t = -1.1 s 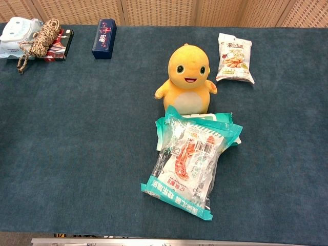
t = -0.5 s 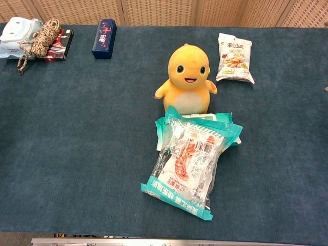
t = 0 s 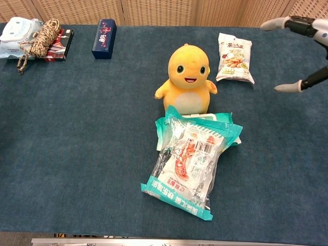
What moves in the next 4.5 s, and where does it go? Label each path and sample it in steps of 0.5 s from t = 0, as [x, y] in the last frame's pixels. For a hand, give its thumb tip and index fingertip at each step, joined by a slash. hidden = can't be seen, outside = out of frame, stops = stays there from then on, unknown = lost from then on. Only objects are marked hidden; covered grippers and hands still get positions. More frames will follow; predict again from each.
right robot hand: [276, 89]/[262, 27] [220, 69]/[205, 30] [182, 66]/[168, 38] [164, 71]/[155, 45] [172, 66]/[164, 42] [164, 62]/[155, 36] [157, 71]/[149, 45] [181, 63]/[175, 35] [234, 61]/[228, 15] [318, 76]/[321, 14]

